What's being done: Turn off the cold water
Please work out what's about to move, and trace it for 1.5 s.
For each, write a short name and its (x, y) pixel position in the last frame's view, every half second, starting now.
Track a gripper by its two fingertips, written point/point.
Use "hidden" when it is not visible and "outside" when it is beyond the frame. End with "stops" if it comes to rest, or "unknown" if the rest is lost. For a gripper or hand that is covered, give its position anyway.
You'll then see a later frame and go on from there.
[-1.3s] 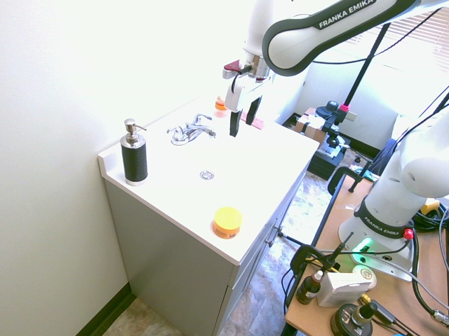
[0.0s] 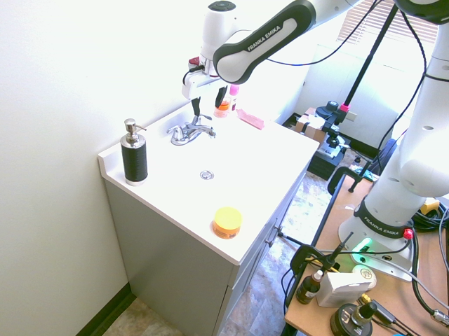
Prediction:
robot gripper: (197, 116)/(217, 108) (205, 119)/(225, 110) (213, 120)/(232, 111) (213, 115)/(232, 106)

